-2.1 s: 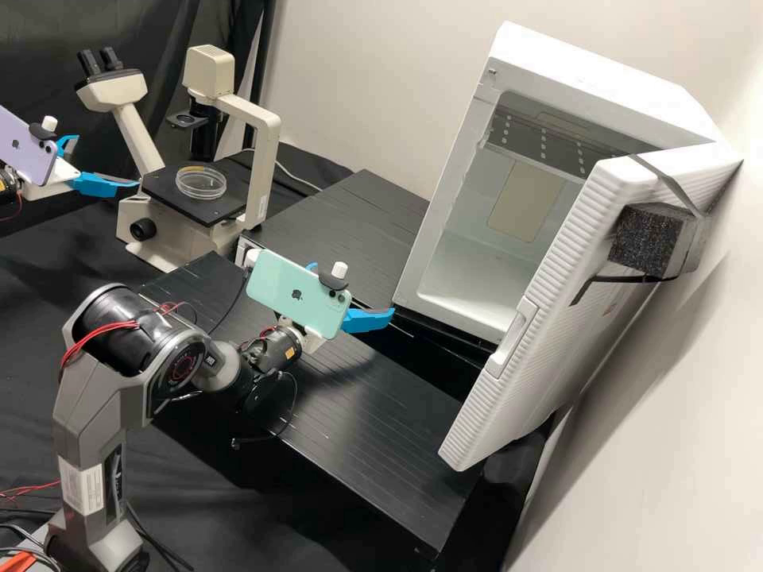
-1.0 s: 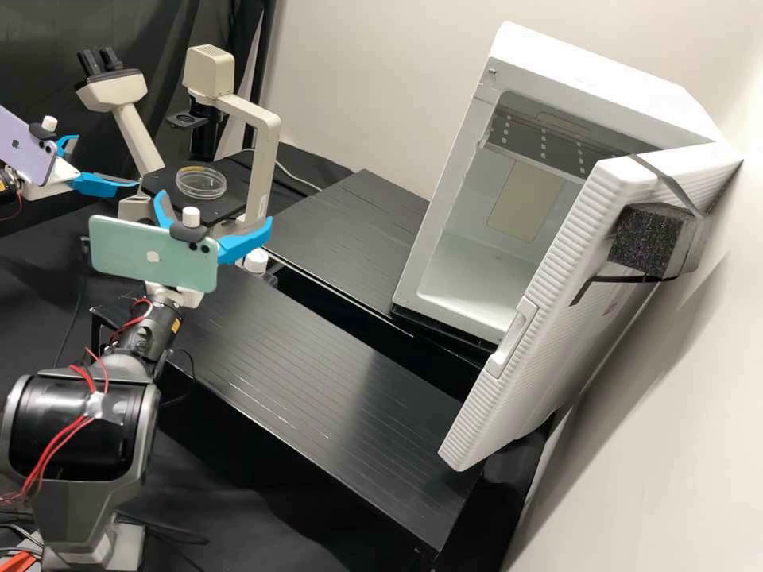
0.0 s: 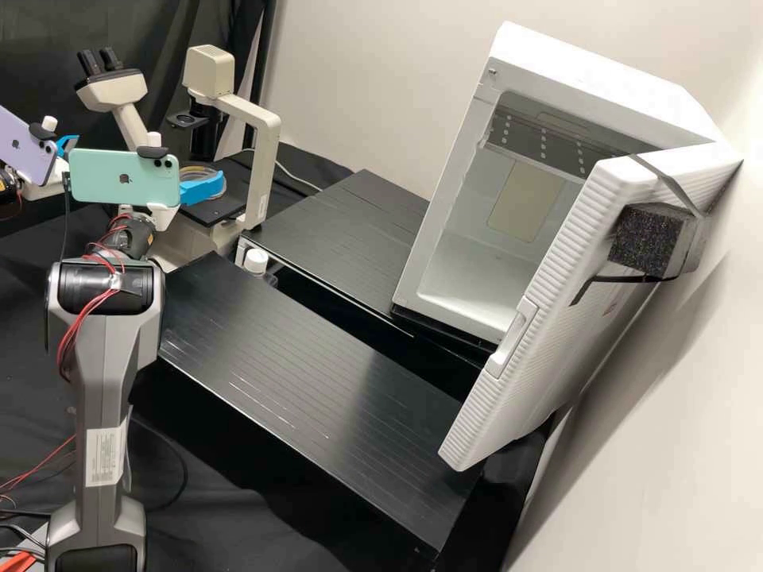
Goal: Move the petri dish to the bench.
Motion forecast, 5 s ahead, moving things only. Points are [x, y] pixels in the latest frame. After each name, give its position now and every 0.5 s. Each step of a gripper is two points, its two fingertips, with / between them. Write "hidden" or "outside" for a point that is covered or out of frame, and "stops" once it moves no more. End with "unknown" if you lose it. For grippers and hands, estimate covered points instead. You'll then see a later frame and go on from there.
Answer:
robot's right gripper: [224, 177]/[120, 164] [235, 188]/[139, 171] [231, 186]/[137, 167] [233, 203]/[144, 173] [228, 197]/[140, 171] [230, 197]/[143, 176] [233, 210]/[148, 181] [234, 206]/[150, 177] [220, 200]/[169, 183] stops

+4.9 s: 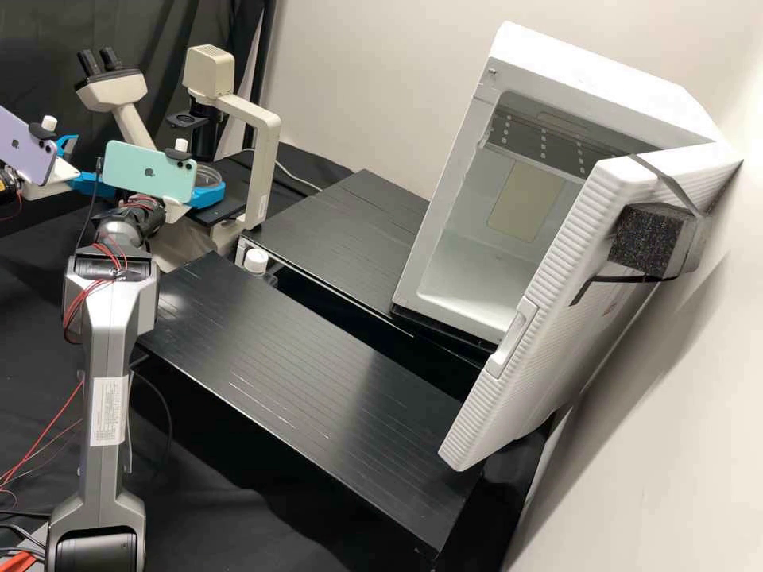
clear petri dish: [198, 181] [197, 181] [197, 184] [198, 193] [211, 204] [236, 226] [264, 278] [287, 324] [289, 341] [292, 356] [293, 359]
robot's right gripper: [218, 198]/[166, 182] [218, 198]/[166, 182] [218, 197]/[166, 180] [224, 199]/[170, 183] [229, 204]/[171, 187] [267, 233]/[204, 207] [284, 308]/[220, 277] [323, 351]/[266, 311] [306, 365]/[251, 330] [327, 394]/[239, 328] [321, 390]/[232, 326]

